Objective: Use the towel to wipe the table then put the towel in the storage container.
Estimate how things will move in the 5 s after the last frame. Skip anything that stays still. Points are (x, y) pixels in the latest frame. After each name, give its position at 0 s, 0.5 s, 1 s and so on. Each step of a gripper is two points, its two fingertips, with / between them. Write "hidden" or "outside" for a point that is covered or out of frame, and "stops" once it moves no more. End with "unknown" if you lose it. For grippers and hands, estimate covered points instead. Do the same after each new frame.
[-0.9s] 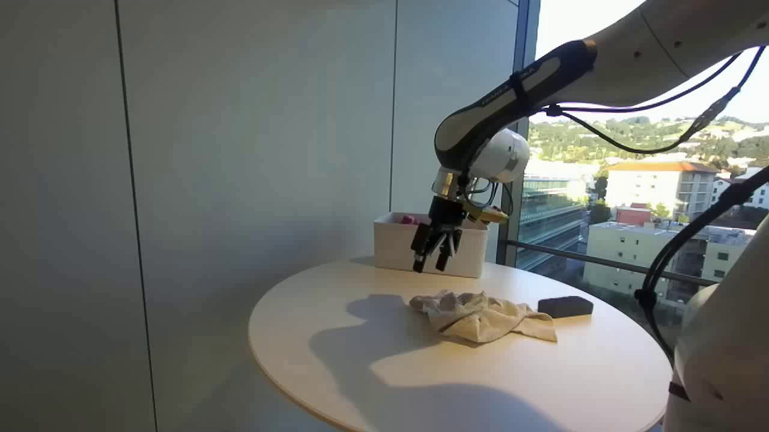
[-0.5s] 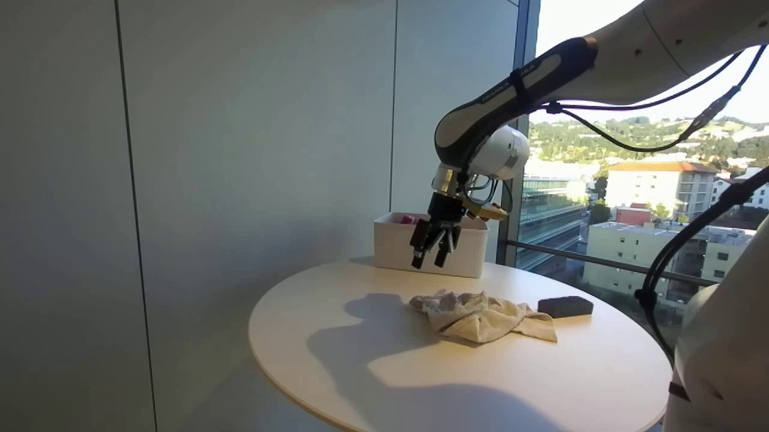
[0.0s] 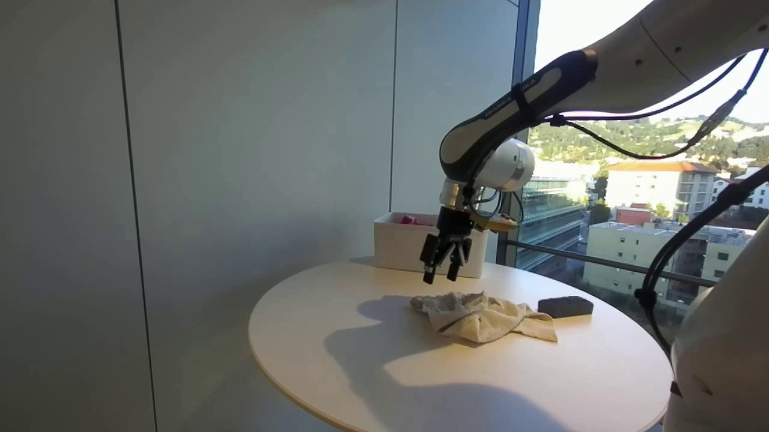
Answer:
beige towel: (481, 317) (484, 319) (477, 318) (453, 310) (427, 299) (434, 297) (466, 305) (472, 310) (439, 303) (432, 282) (425, 261)
gripper: (449, 278)/(428, 281) (480, 321)/(459, 330) (470, 334)/(461, 339) (441, 324)/(437, 327) (412, 308)/(408, 311) (420, 310)/(416, 312) (458, 322)/(453, 324) (470, 328)/(466, 331) (419, 315)/(416, 319) (405, 308)/(402, 312) (413, 280)/(410, 284)

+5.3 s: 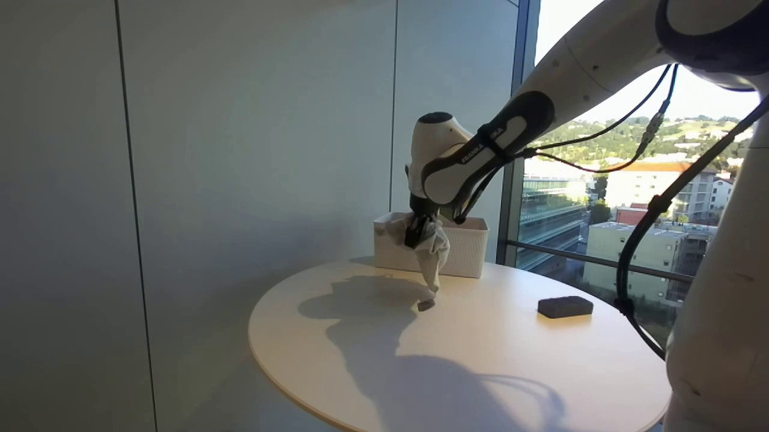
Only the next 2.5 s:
beige towel: (422, 250) (434, 182) (442, 168) (437, 192) (431, 205) (430, 230)
gripper: (421, 239)/(418, 243) (435, 173)/(431, 176) (448, 160)/(443, 163) (438, 183)/(434, 185) (438, 184)/(425, 188) (437, 179)/(414, 186)

